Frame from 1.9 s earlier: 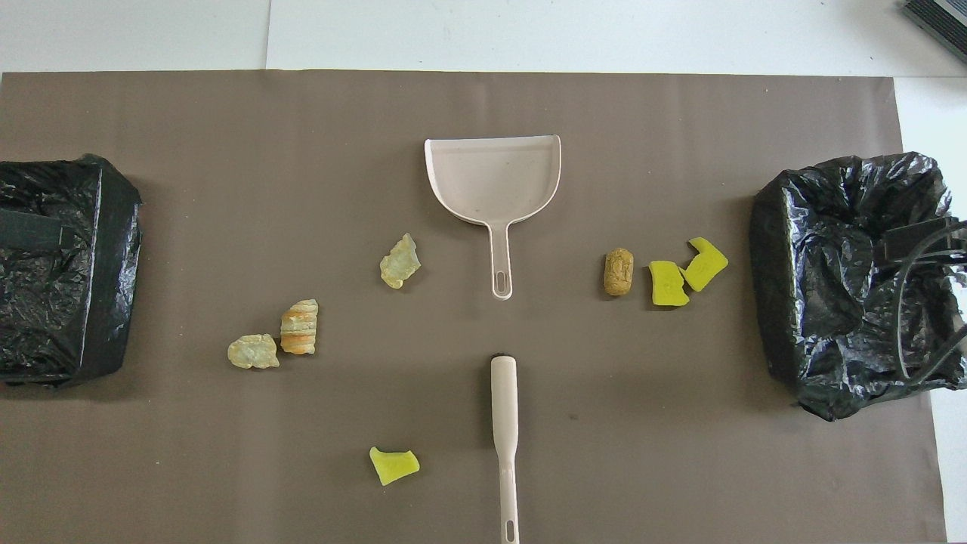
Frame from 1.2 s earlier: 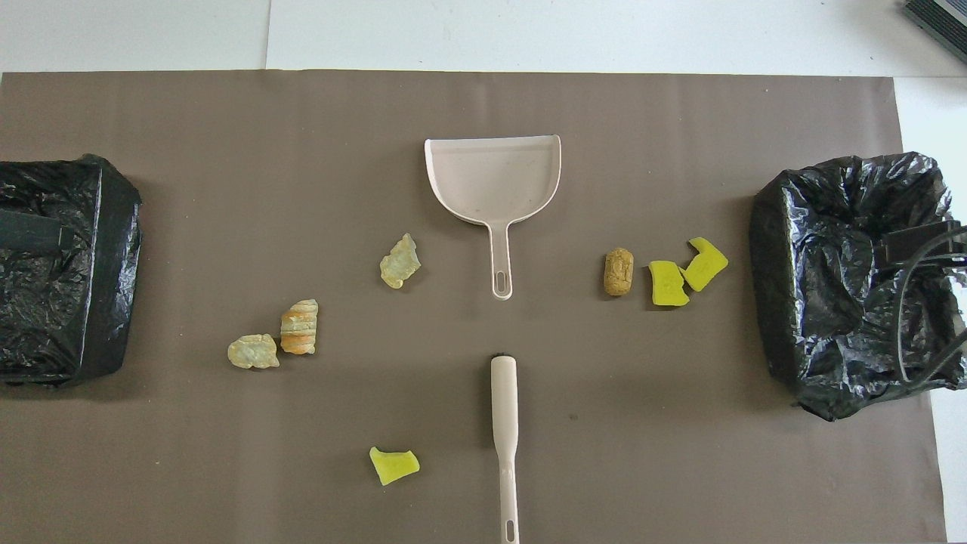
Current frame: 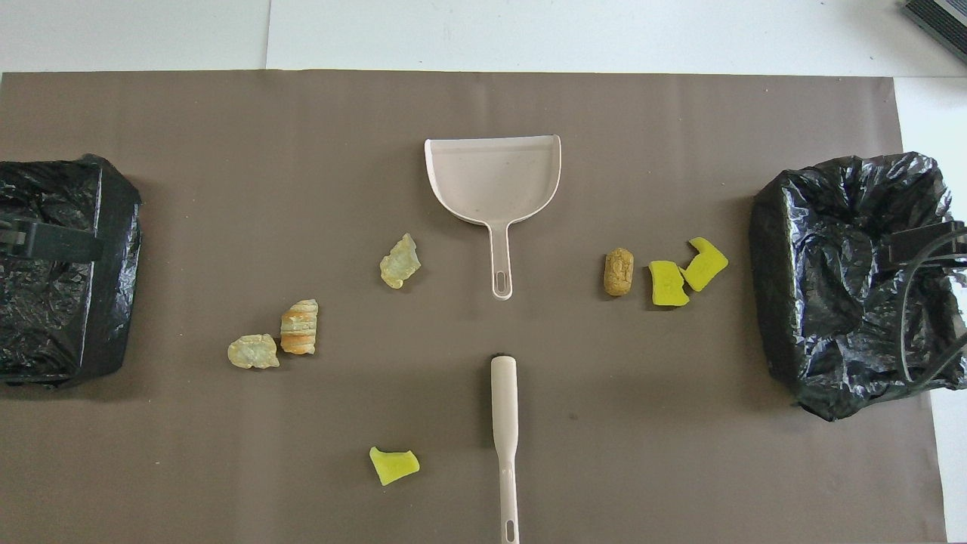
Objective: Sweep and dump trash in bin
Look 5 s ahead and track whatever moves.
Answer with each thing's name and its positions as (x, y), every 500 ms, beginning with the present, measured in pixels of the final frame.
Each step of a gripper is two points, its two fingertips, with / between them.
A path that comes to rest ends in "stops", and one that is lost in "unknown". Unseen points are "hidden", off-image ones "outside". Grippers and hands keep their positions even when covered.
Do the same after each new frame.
beige hand brush: (506, 449) (506, 449) (506, 449) (506, 449) (506, 449) (506, 449) (506, 449) (506, 449) (506, 449) (500, 449) (467, 432)
robot's left gripper: (93, 248)/(1, 236) (115, 251)/(24, 235) (139, 254)/(49, 235) (235, 282)/(145, 262) (335, 369)/(252, 351) (467, 430)/(394, 415) (522, 481)/(458, 471) (531, 503)/(472, 493) (534, 491)/(480, 484) (508, 490)/(492, 488) (487, 478)/(470, 478)
robot's right gripper: outside/(886, 258) outside/(886, 258) outside/(887, 258) (963, 263)/(878, 259) (962, 268)/(878, 264) (914, 297)/(837, 293) (914, 299)/(837, 296) (912, 300)/(835, 296) (840, 268)/(769, 268) (790, 260)/(725, 262) (737, 260)/(672, 261)

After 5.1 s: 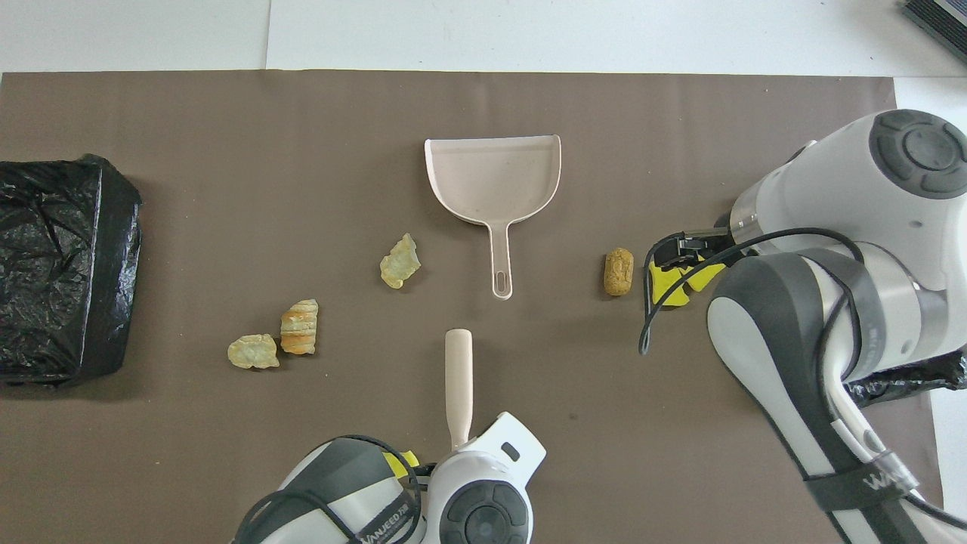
beige dustpan: (493, 196) (493, 196) (493, 196) (493, 196) (493, 196) (492, 195) (489, 197) (512, 211) (530, 245) (525, 297) (507, 316)
beige hand brush: (459, 428) (370, 379) (278, 351) (232, 371) (209, 399) (217, 413) (259, 406) (290, 384) (305, 363) (314, 350) (340, 345)
pale pointed bread piece: (399, 261) (399, 261) (399, 261) (399, 261) (399, 261) (399, 261) (399, 261) (399, 261) (400, 261) (402, 260) (416, 250)
striped orange bread piece: (299, 326) (299, 326) (299, 326) (299, 326) (299, 326) (299, 326) (319, 321) (340, 309) (353, 297) (359, 290) (380, 280)
pale rounded bread piece: (252, 352) (252, 352) hidden (252, 352) (252, 352) (258, 352) (294, 353) (323, 346) (336, 336) (342, 327) (368, 320)
robot's left gripper: (467, 466)/(450, 467) (381, 412)/(363, 415) (292, 387)/(273, 390) (244, 407)/(226, 411) (217, 437)/(199, 442) (224, 446)/(206, 451) (269, 443)/(252, 446) (306, 415)/(290, 417) (318, 392)/(302, 395) (326, 383)/(310, 386) (350, 372)/(335, 375)
robot's right gripper: (730, 262)/(665, 262) (658, 254)/(596, 259) (577, 245)/(518, 250) (534, 261)/(478, 269) (534, 262)/(480, 270) (521, 265)/(492, 269) (516, 265)/(498, 268) (558, 279)/(539, 286) (625, 320)/(607, 334) (633, 324)/(628, 343) (598, 331)/(593, 350)

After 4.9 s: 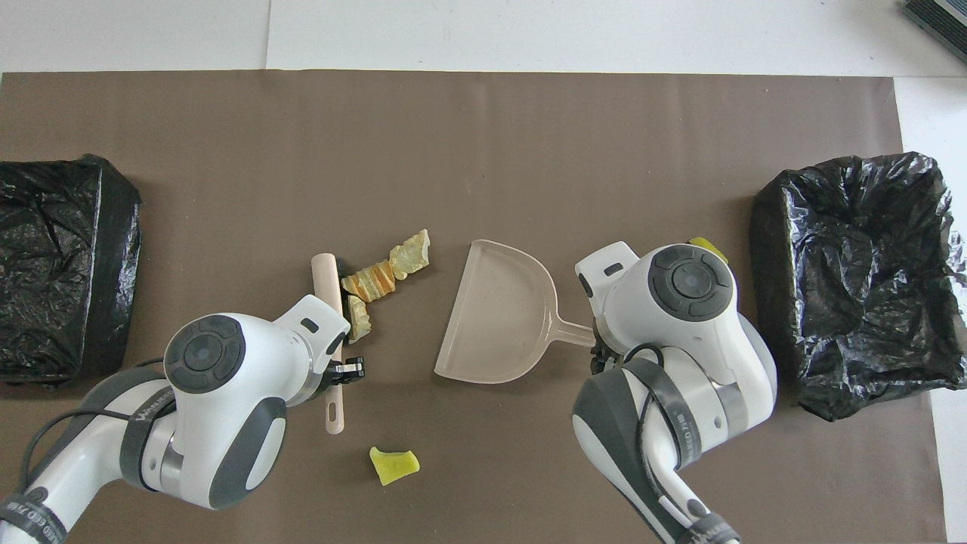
beige dustpan: (508, 316) (503, 316) (503, 316) (503, 316) (503, 316) (505, 316) (505, 314) (505, 314) (505, 315) (509, 340) (511, 343)
beige hand brush: (329, 343) (385, 355) (441, 386) (394, 336) (355, 281) (387, 257) (408, 307) (434, 343) (447, 337) (418, 353) (365, 434)
pale pointed bread piece: (409, 254) (442, 237) (446, 236) (446, 236) (446, 236) (448, 241) (463, 270) (484, 294) (506, 292) (495, 303) (494, 306)
striped orange bread piece: (369, 281) (425, 277) (471, 283) (471, 283) (472, 283) (475, 286) (488, 306) (512, 323) (520, 330) (523, 344) (523, 346)
pale rounded bread piece: (357, 319) (416, 326) (478, 357) (480, 358) (482, 358) (484, 358) (486, 357) (489, 357) (490, 357) (501, 378) (503, 381)
robot's left gripper: (343, 375)/(328, 377) (392, 389)/(377, 389) (449, 425)/(433, 422) (434, 402)/(417, 400) (350, 313)/(335, 309) (375, 287)/(362, 280) (394, 343)/(382, 333) (420, 383)/(407, 374) (435, 375)/(421, 367) (417, 391)/(401, 386) (371, 472)/(352, 473)

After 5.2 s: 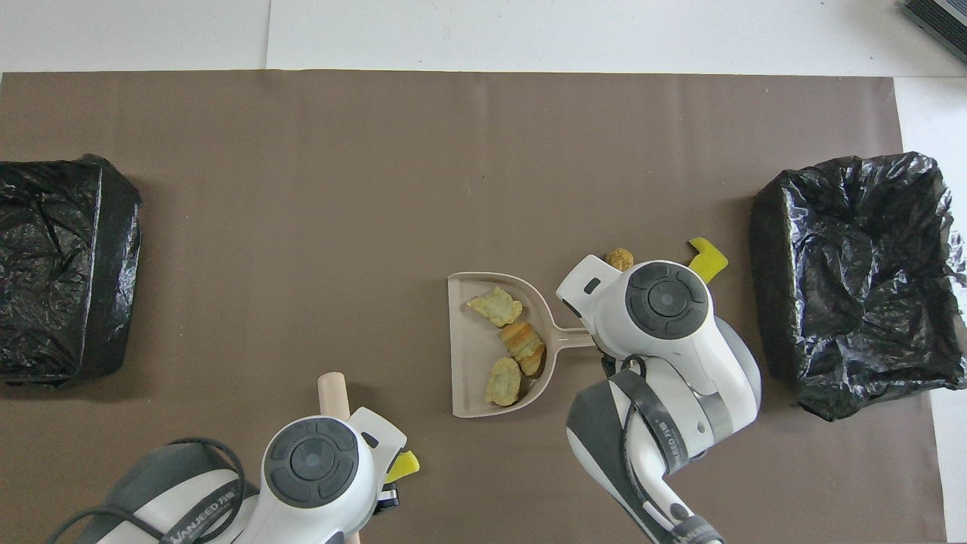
beige dustpan: (512, 343) (512, 351) (514, 360) (514, 360) (514, 360) (514, 360) (514, 360) (514, 360) (514, 360) (522, 355) (531, 349)
beige hand brush: (343, 468) (380, 520) (414, 504) (429, 428) (454, 403) (472, 400) (492, 398) (494, 408) (486, 416) (479, 429) (471, 443)
yellow sponge scrap: (394, 465) (395, 464) (400, 450) (431, 385) hidden hidden (500, 369) stops
robot's left gripper: (357, 512)/(338, 516) outside (443, 535)/outside (460, 444)/(448, 455) (482, 427)/(468, 436) (503, 427)/(488, 434) (518, 427)/(502, 433) (518, 441)/(502, 446) (508, 449)/(492, 454) (506, 458)/(488, 463) (502, 470)/(484, 474)

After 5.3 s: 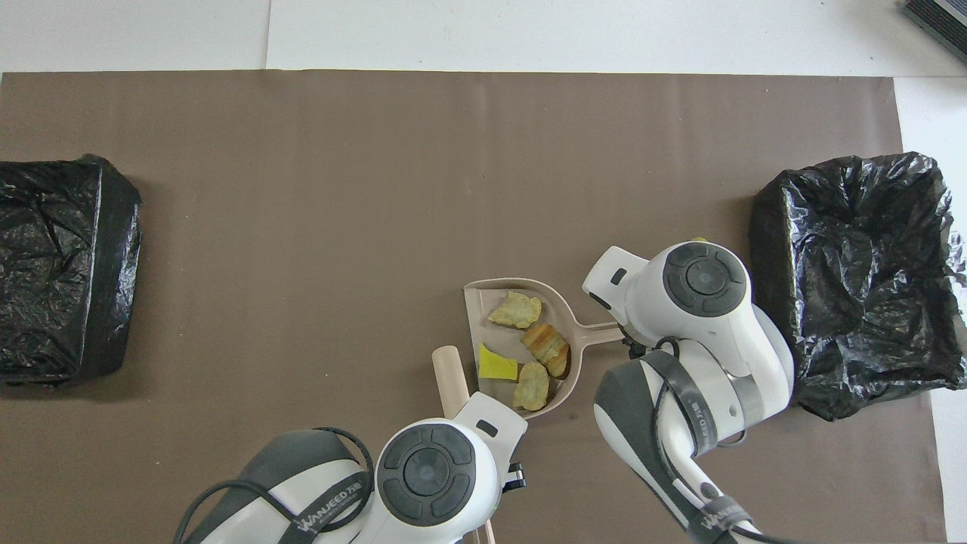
beige dustpan: (536, 346) (571, 321) (645, 270) (737, 238) (856, 243) (916, 260) (935, 276) (934, 274) (938, 267) stops
beige hand brush: (467, 450) (460, 500) (471, 512) stops
pale pointed bread piece: (515, 310) (548, 284) (624, 232) (723, 198) (841, 202) (895, 220) (901, 240) (858, 247) (847, 241) (846, 246) (826, 235)
striped orange bread piece: (547, 348) (579, 324) (651, 280) (742, 253) (863, 260) (928, 271) (939, 283) (916, 284) (902, 285) (891, 294) (887, 297)
pale rounded bread piece: (530, 387) (560, 361) (623, 315) (707, 284) (830, 293) (899, 309) (913, 325) (907, 329) (876, 337) stops
yellow sponge scrap: (497, 363) (528, 336) (594, 283) (682, 247) (801, 253) (865, 274) (879, 293) (870, 296) (861, 290) stops
robot's left gripper: (483, 488)/(466, 492) (476, 539)/(459, 542) outside outside outside outside (502, 542)/outside (498, 483)/(438, 485) (465, 402)/(402, 402) (396, 325)/(325, 323) (297, 276)/(216, 269)
robot's right gripper: (624, 318)/(628, 337) (663, 298)/(666, 318) (748, 258)/(748, 280) (858, 249)/(854, 271) outside outside outside outside outside outside outside

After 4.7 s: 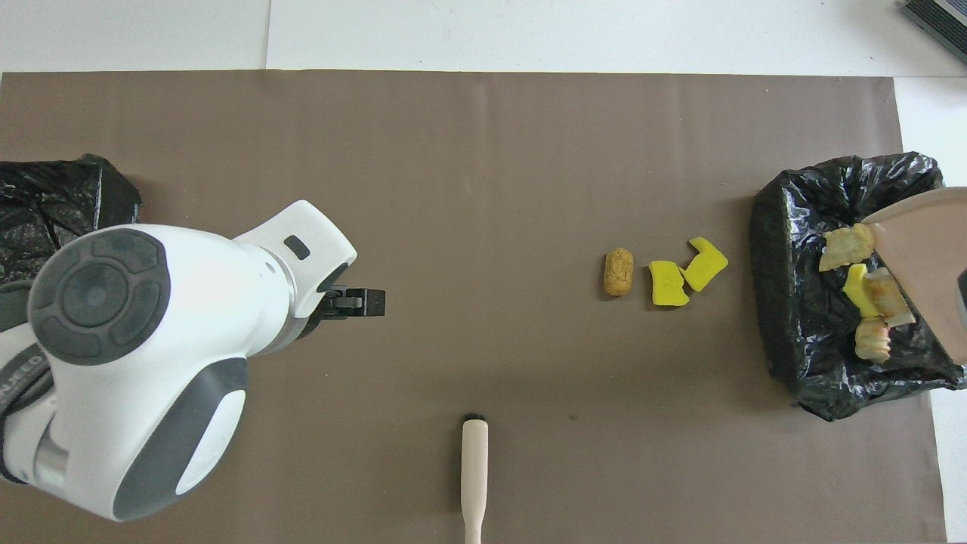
beige dustpan: (949, 269) (940, 266) (902, 259) (764, 226) (640, 216) (574, 221) (534, 229) (494, 237) (479, 240) stops
pale pointed bread piece: (846, 248) (816, 228) (820, 221) (823, 220) (823, 219) (823, 219) (823, 219) (823, 219) (823, 219) (823, 219) hidden
robot's left gripper: (361, 299)/(287, 298) (247, 271)/(161, 258) (154, 273)/(60, 253) (126, 263)/(29, 246) (124, 265)/(27, 248) (124, 268)/(27, 252) (124, 275)/(27, 258) (132, 270)/(36, 252) (207, 242)/(121, 219) (280, 220)/(207, 194) (354, 224)/(287, 202)
robot's right gripper: outside outside outside (913, 248)/(901, 273) (733, 289)/(713, 304) (584, 301)/(563, 306) (534, 306)/(512, 308) (497, 314)/(477, 314) (488, 315)/(468, 315) (557, 291)/(498, 288) (658, 255)/(591, 248)

